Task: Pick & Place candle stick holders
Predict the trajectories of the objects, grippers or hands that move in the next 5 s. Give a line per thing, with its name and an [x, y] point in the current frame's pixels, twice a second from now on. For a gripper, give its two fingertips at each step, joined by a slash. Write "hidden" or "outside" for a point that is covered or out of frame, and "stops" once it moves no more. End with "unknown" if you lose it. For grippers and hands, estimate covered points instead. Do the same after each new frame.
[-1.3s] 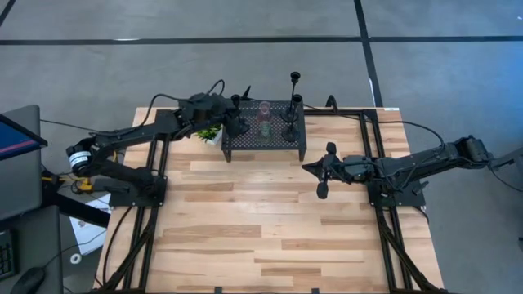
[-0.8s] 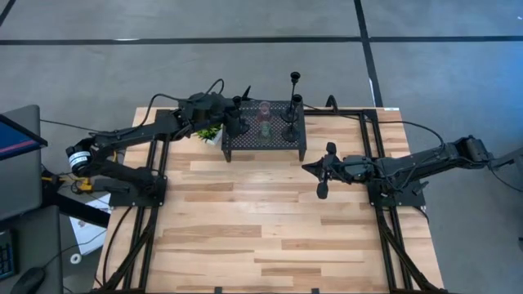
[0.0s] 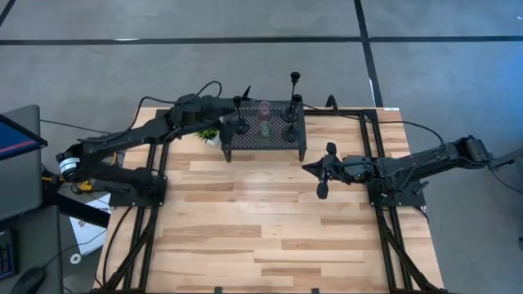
robot's left gripper: [235, 108]/[242, 119] [224, 128]/[228, 138] [227, 148]/[227, 148] [215, 168]/[215, 168] [197, 167]/[197, 167] [198, 170]/[198, 170] [198, 170]/[198, 170] [198, 170]/[198, 170] [202, 172]/[202, 172] [207, 179]/[207, 180] [209, 183]/[209, 183]
robot's right gripper: [302, 167]/[302, 167] [302, 167]/[302, 167] [301, 173]/[301, 173] [315, 165]/[315, 165] [336, 161]/[336, 161] [351, 158]/[351, 158] [333, 167]/[333, 167] [328, 172]/[328, 172] stops

